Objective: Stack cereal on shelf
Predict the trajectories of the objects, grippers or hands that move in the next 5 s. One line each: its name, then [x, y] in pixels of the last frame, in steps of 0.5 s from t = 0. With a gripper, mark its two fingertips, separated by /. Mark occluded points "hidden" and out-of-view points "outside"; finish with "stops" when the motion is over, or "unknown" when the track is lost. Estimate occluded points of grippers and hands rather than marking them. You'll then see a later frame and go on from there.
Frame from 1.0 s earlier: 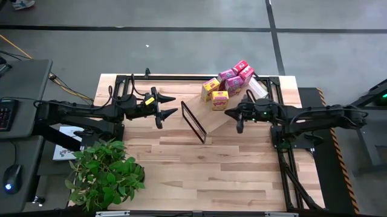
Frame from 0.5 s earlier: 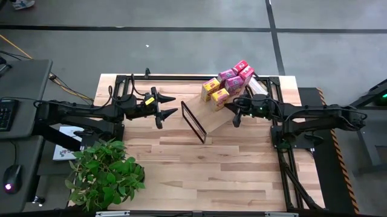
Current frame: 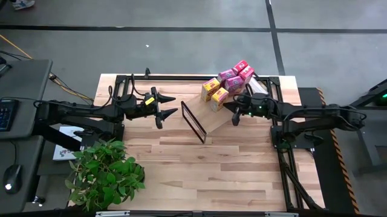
robot's left gripper: [176, 99]/[178, 109] [176, 99]/[178, 109] [176, 100]/[178, 109] [173, 117]/[173, 120] [161, 126]/[161, 126] [156, 125]/[156, 125] [152, 125]/[152, 125] [152, 121]/[152, 121] stops
robot's right gripper: [223, 104]/[223, 104] [219, 105]/[219, 105] [220, 110]/[220, 110] [228, 119]/[228, 119] [230, 119]/[230, 119] [239, 121]/[239, 121] [239, 122]/[239, 122] [236, 128]/[236, 128] [244, 124]/[244, 124] [243, 127]/[243, 127] [242, 127]/[242, 127]

